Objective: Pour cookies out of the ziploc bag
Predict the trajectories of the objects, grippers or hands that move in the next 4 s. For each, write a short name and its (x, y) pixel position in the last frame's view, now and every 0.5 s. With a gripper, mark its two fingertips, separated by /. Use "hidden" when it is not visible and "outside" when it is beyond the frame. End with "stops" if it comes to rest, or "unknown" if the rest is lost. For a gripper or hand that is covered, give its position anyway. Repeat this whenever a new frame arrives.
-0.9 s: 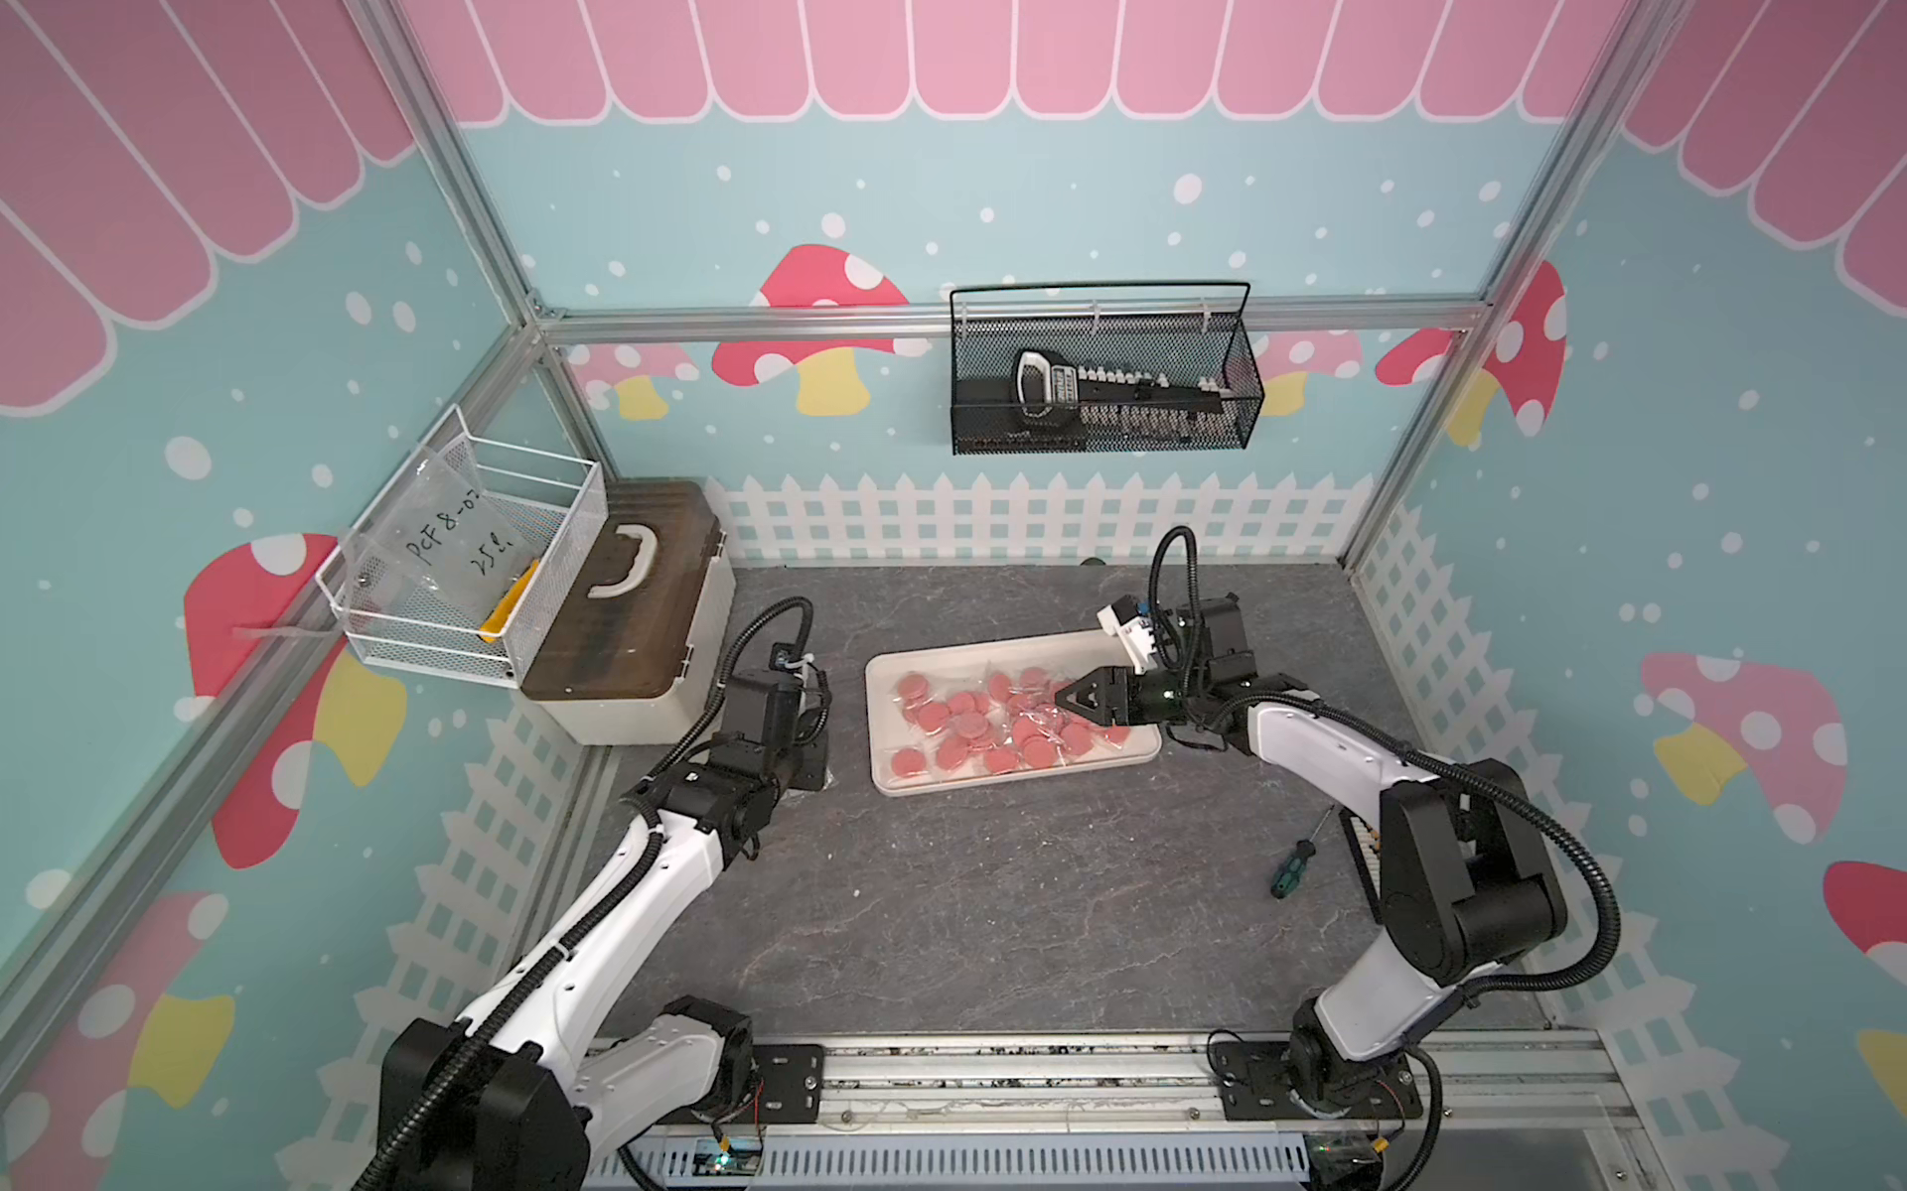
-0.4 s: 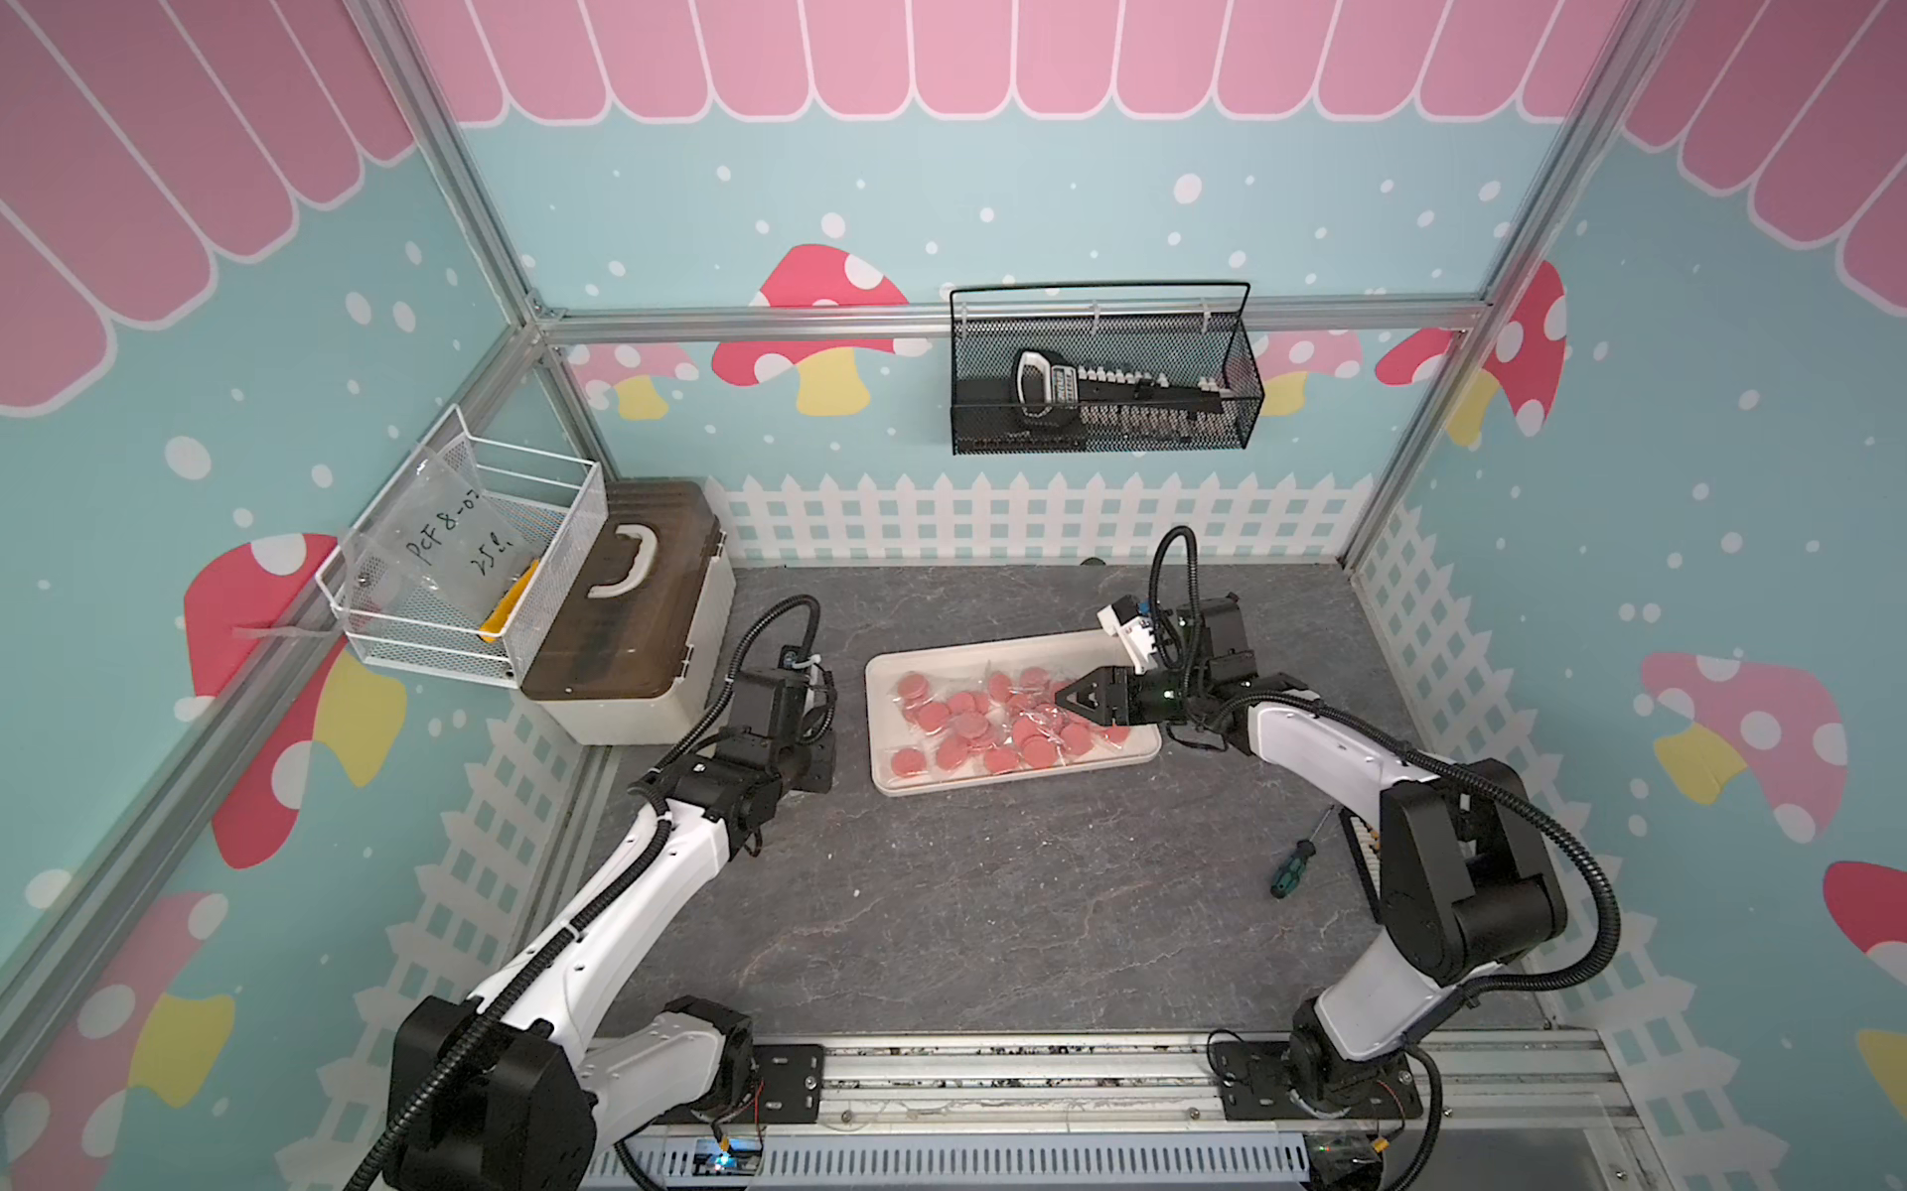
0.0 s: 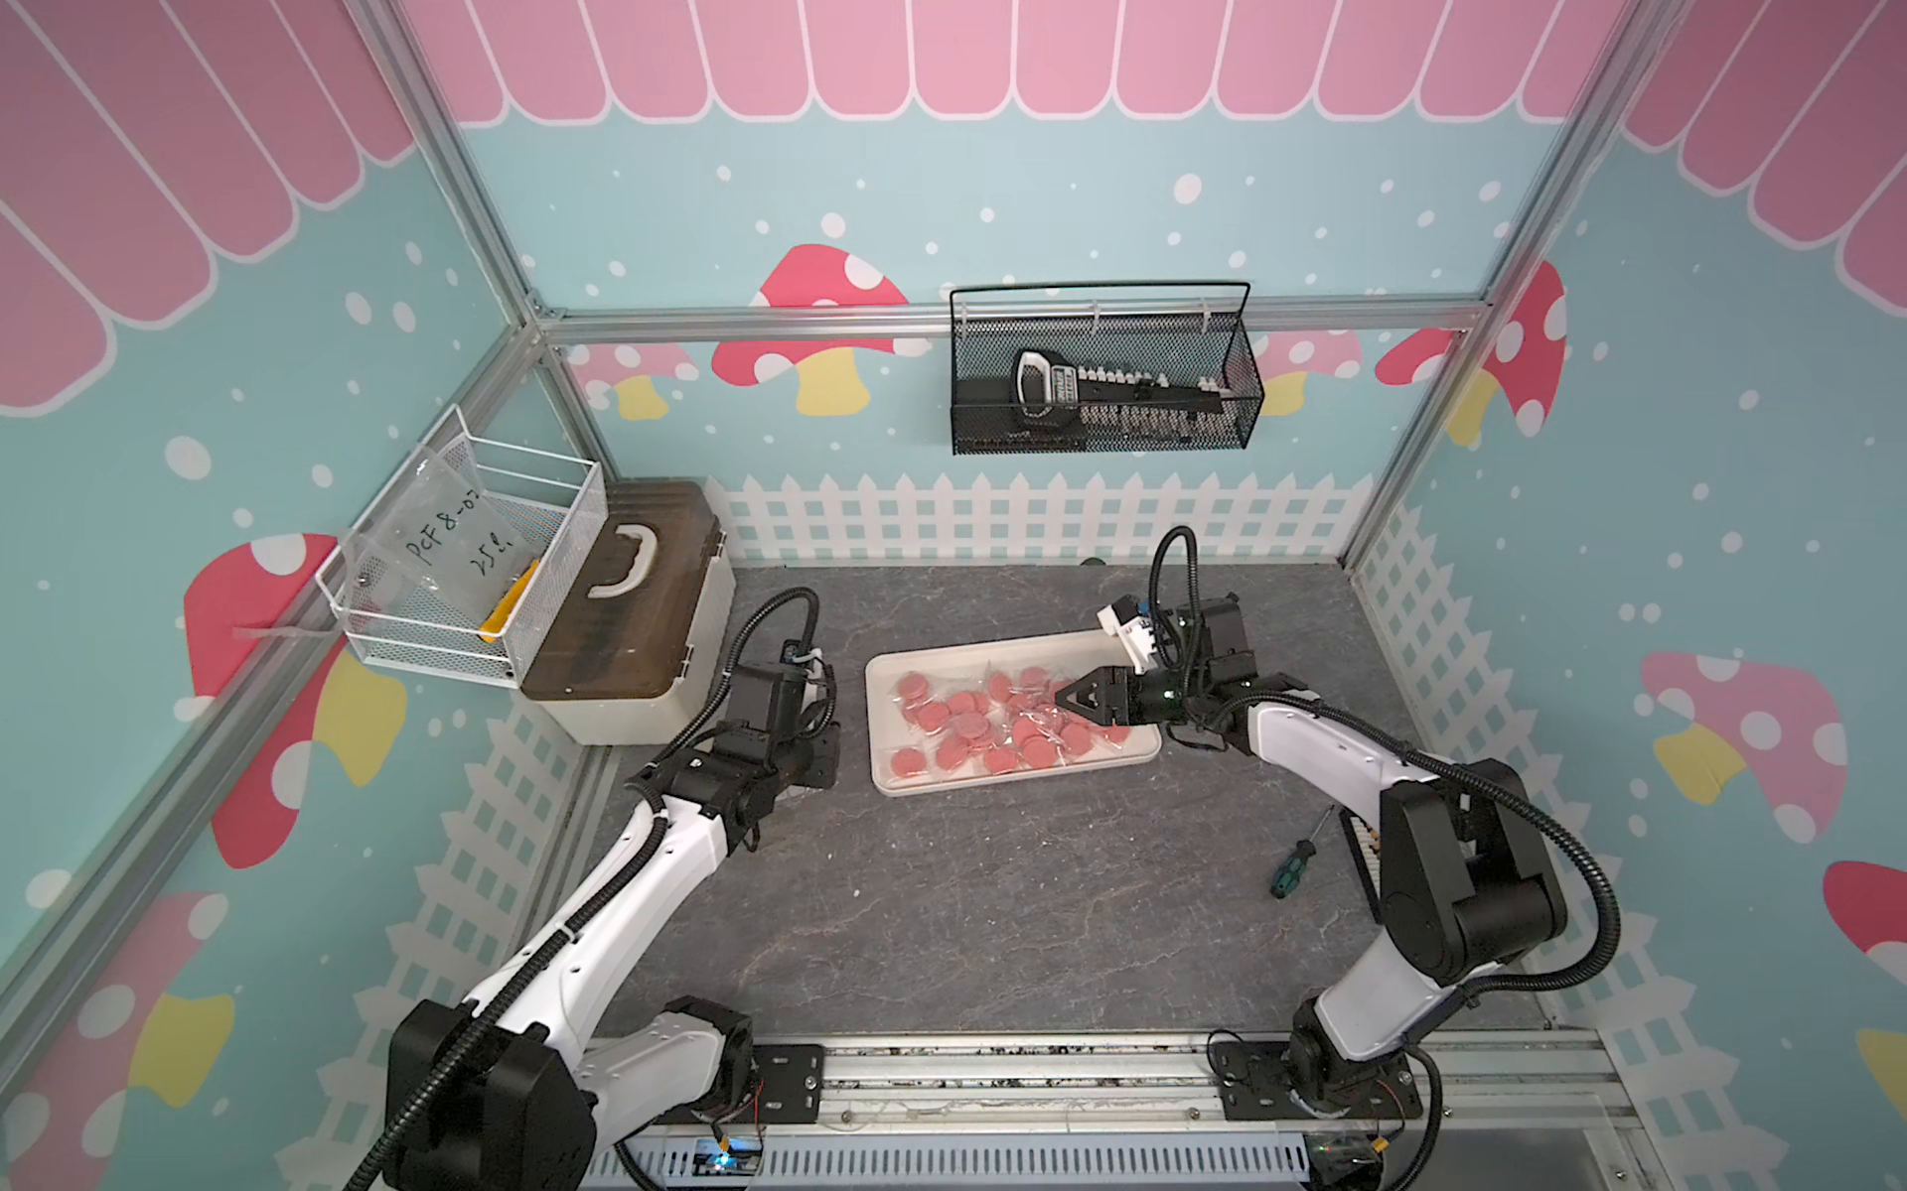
robot's left gripper: (795, 733)/(834, 738) (790, 728)/(849, 736) (799, 716)/(875, 730) (768, 663)/(847, 668) (742, 705)/(815, 703) stops
robot's right gripper: (1057, 697)/(1077, 697) (1057, 697)/(1077, 697) (1068, 685)/(1108, 682) (1134, 676)/(1194, 670) (1209, 692)/(1287, 690) (1240, 722)/(1320, 725) (1227, 734)/(1304, 734) (1238, 718)/(1315, 721) (1237, 719)/(1315, 722)

